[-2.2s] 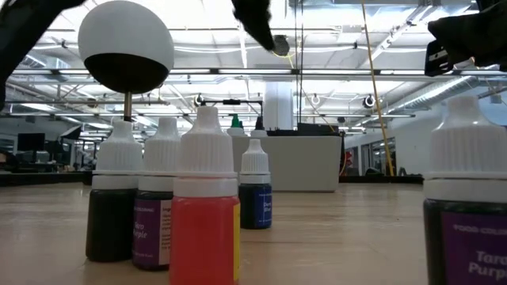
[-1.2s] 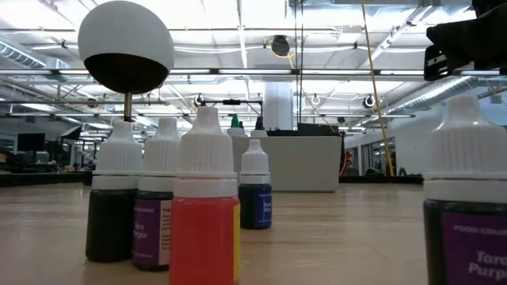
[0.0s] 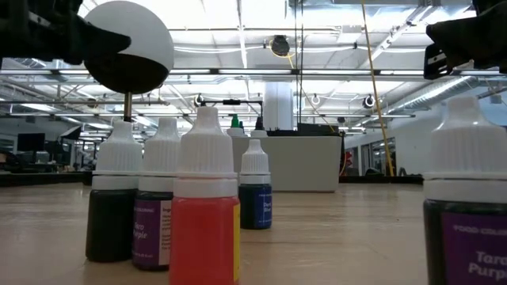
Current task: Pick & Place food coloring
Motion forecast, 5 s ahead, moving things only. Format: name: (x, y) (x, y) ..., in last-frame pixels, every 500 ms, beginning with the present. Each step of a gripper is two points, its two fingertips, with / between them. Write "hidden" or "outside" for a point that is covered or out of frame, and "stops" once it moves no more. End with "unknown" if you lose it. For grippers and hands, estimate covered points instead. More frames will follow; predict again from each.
robot's left gripper: (132, 42)/(132, 42) (125, 57)/(125, 57) (131, 88)/(131, 88) (132, 88)/(131, 88) (133, 80)/(133, 80) stops
robot's right gripper: (429, 37)/(429, 37) (429, 33)/(429, 33) (382, 1)/(382, 1) outside outside (249, 62)/(249, 62) (226, 16)/(215, 52) (262, 70)/(241, 100) (257, 94)/(234, 122) (249, 107)/(231, 127) (254, 136)/(241, 147)

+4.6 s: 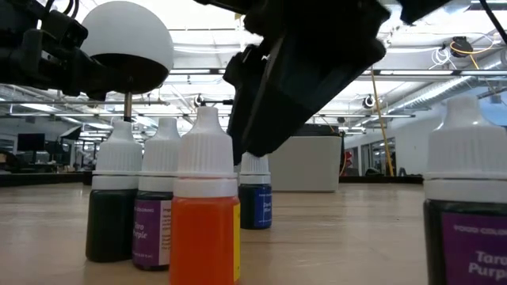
dark blue food coloring bottle: (255, 187) (257, 188) (260, 178) (269, 124) (278, 70) (281, 43) (274, 54) hidden hidden hidden hidden
robot's right gripper: (244, 112)/(228, 130) (253, 135)/(242, 146) (259, 136)/(254, 141) (280, 78)/(275, 85) (267, 3)/(264, 10) (280, 25)/(278, 29) (272, 43)/(271, 46) (282, 66)/(282, 69) (300, 118)/(300, 118) (300, 137)/(301, 138) (302, 147)/(302, 148)

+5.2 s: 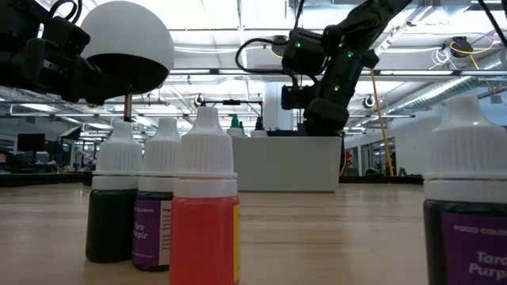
robot's right gripper: (304, 163)/(305, 163) (304, 170)/(304, 170) (301, 165)/(302, 166) (285, 94)/(285, 99) (303, 20)/(302, 21) outside (390, 43)/(390, 43) (392, 67)/(392, 67) (403, 75)/(403, 75) (384, 61)/(384, 61) (358, 39)/(358, 39)

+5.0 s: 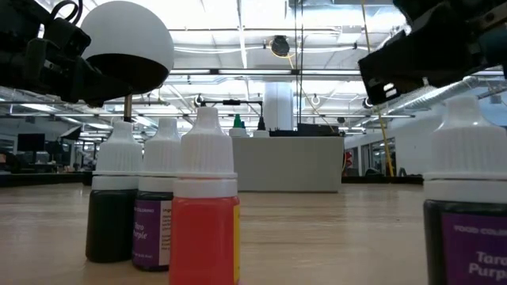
robot's right gripper: (358, 39)/(358, 39) outside outside outside outside outside outside outside/(481, 1) outside outside/(500, 82) outside

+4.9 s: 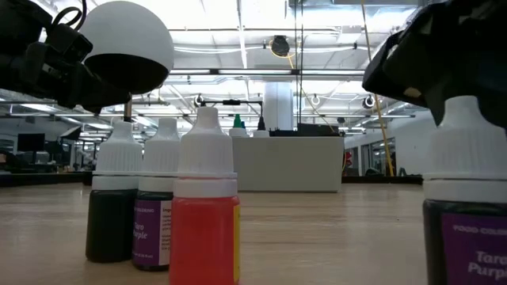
pink-red food coloring bottle: hidden hidden hidden (494, 41) (369, 1) (398, 36) (395, 65) (399, 82) (391, 76) (351, 62) (307, 78)
taro purple food coloring bottle: (470, 206) (459, 206) stops
robot's right gripper: outside outside outside outside outside (388, 14)/(382, 24) (391, 46)/(387, 53) (396, 63)/(392, 69) (392, 64)/(389, 71) (341, 45)/(340, 51) (291, 81)/(292, 84)

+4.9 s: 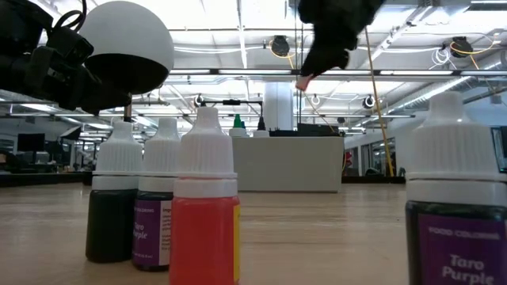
robot's right gripper: (300, 74)/(301, 77) (294, 123)/(296, 124) (291, 150)/(292, 150) (291, 157)/(292, 158) (291, 166)/(293, 167) (286, 164)/(287, 165) (285, 164)/(287, 165) (285, 162)/(288, 163) (288, 117)/(291, 120) (324, 50)/(324, 51) (371, 44)/(371, 44)

